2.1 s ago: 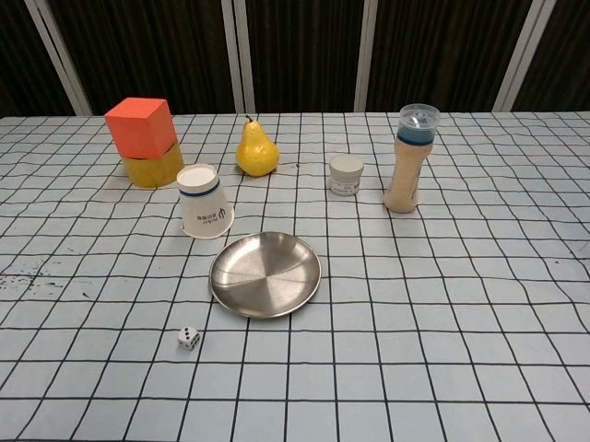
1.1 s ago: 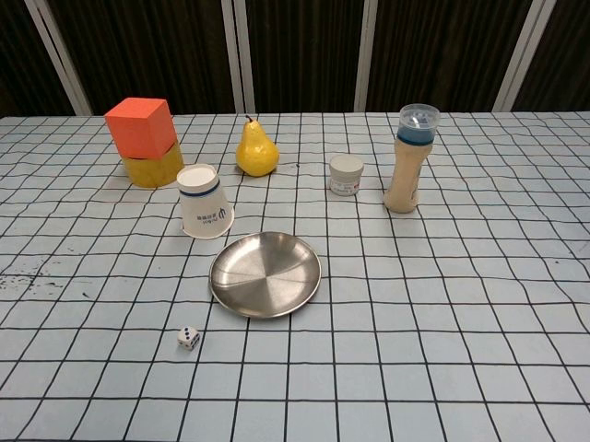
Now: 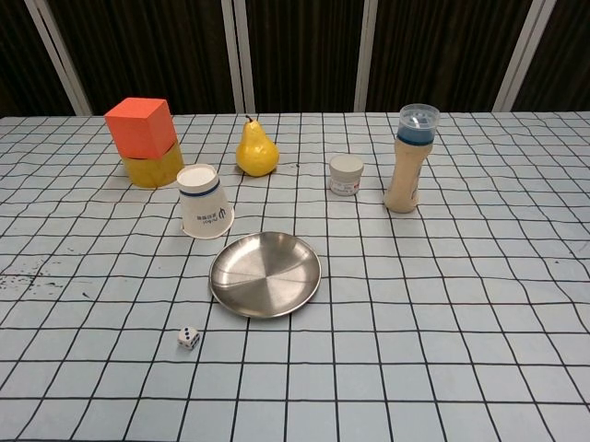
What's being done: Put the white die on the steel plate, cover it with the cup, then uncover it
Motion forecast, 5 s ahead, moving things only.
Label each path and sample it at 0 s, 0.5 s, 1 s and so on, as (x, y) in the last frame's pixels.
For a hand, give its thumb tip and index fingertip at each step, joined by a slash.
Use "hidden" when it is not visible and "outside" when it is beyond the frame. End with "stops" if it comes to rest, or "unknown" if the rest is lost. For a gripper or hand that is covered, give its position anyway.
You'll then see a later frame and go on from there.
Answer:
robot hand with orange thumb: outside (0, 281)/(60, 220) (77, 330)/(130, 273) (148, 333)/(182, 288) (169, 346)/(197, 304) (171, 355)/(194, 317) (182, 358)/(201, 325) (190, 355)/(203, 327) (189, 352)/(200, 325) (185, 353)/(198, 324) (183, 350)/(197, 323)

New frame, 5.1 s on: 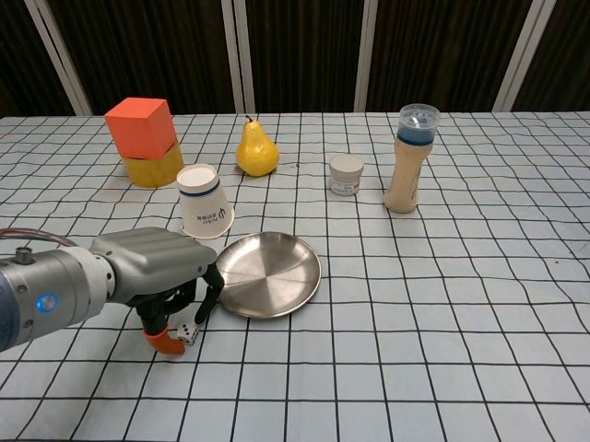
white die: (188, 334) (189, 335) (188, 330) (215, 301) (250, 266) (277, 275) stops
robot hand with orange thumb: (183, 350)/(197, 322) (186, 349)/(197, 326) (186, 342)/(196, 320) (214, 312)/(222, 291) (250, 277)/(254, 257) (278, 287)/(282, 268) (274, 283)/(291, 250) (241, 246)/(267, 199) (174, 173)/(205, 120) (145, 166)/(173, 118) (166, 194)/(191, 148)

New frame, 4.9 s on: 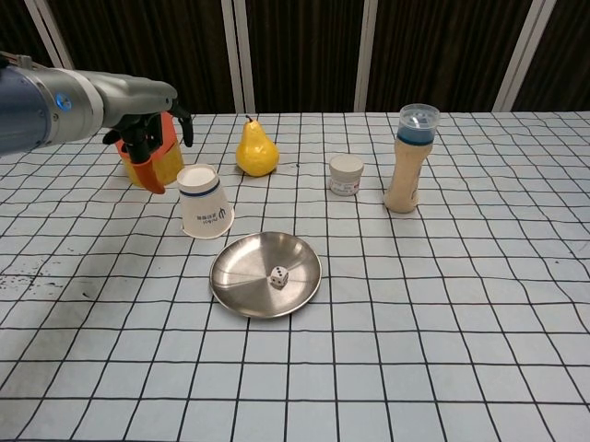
white paper cup: (205, 203) (205, 203) (205, 203) (205, 203) (205, 203) (205, 203) (205, 203) (204, 204) (205, 204) (227, 193) (290, 189)
robot hand with orange thumb: (163, 192)/(189, 146) (176, 199)/(199, 154) (188, 193)/(209, 146) (189, 162)/(206, 114) (173, 184)/(194, 139) (177, 199)/(198, 156) (191, 207)/(211, 166) (199, 204)/(215, 172) (202, 202)/(215, 173) (222, 189)/(235, 159) (284, 180)/(294, 147)

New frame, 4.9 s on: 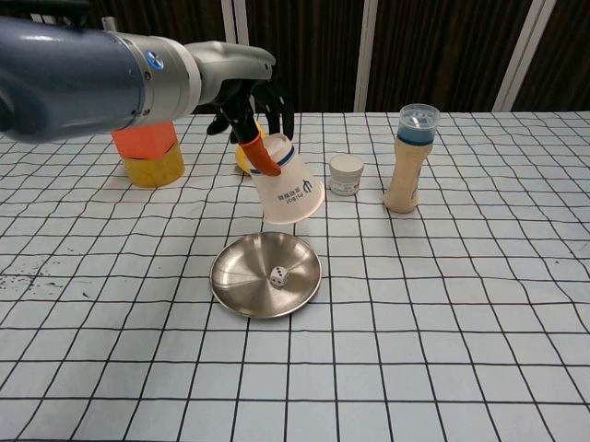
white paper cup: (285, 181) (312, 217) (284, 230) (268, 252) (276, 252) (278, 248) (278, 252) (279, 251) (284, 260) (265, 239) (272, 245)
robot hand with orange thumb: (278, 173)/(288, 140) (308, 208)/(320, 175) (286, 224)/(300, 191) (272, 247)/(285, 214) (279, 249)/(295, 217) (284, 247)/(299, 214) (289, 256)/(305, 224) (285, 254)/(299, 222) (296, 265)/(307, 233) (277, 243)/(286, 214) (281, 251)/(295, 222)

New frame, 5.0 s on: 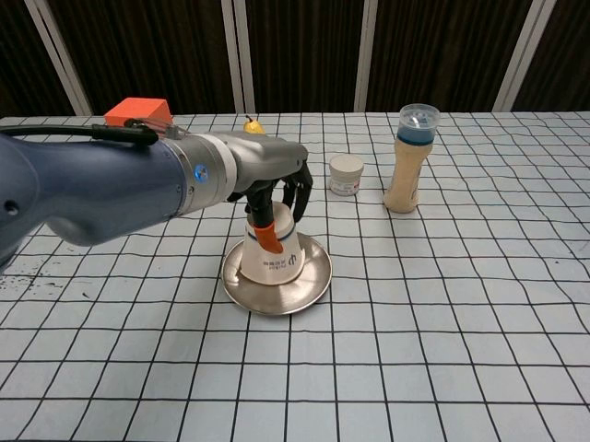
white paper cup: (272, 245) (277, 265) (283, 271) (285, 261) (283, 238) (273, 189) (92, 172) (65, 212) (88, 234) stops
round steel plate: (277, 272) (281, 282) stops
robot hand with orange thumb: (281, 251)/(295, 222) (290, 269)/(301, 239) (301, 274)/(310, 244) (297, 262)/(305, 233) (294, 238)/(301, 209) (277, 181)/(281, 152) (98, 167)/(103, 141) (72, 207)/(76, 184) (117, 229)/(128, 209) (102, 181)/(144, 124) (75, 128)/(126, 57)

